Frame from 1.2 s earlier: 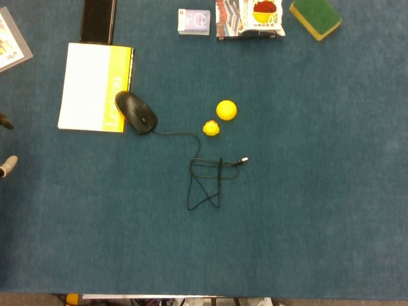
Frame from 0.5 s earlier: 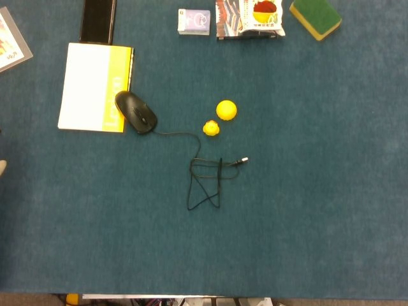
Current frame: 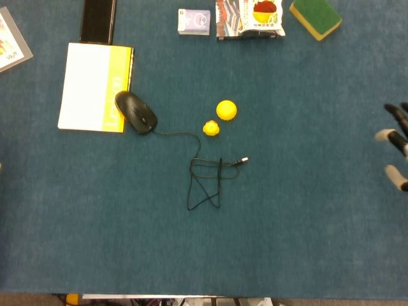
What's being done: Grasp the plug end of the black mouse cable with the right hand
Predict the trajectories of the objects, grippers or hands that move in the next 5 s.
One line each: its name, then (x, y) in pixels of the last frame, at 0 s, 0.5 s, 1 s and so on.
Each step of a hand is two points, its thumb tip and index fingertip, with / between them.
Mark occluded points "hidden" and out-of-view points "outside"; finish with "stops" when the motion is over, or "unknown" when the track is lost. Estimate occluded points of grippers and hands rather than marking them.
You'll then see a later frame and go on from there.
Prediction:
right robot hand: (388, 168)/(377, 137) (339, 157)/(326, 133) (305, 152)/(291, 135) (283, 157)/(268, 142) (266, 163)/(250, 149) (255, 166)/(237, 151) (246, 167)/(227, 152) (246, 168)/(228, 154) (246, 168)/(231, 158) (245, 168)/(234, 160) (244, 167)/(238, 162)

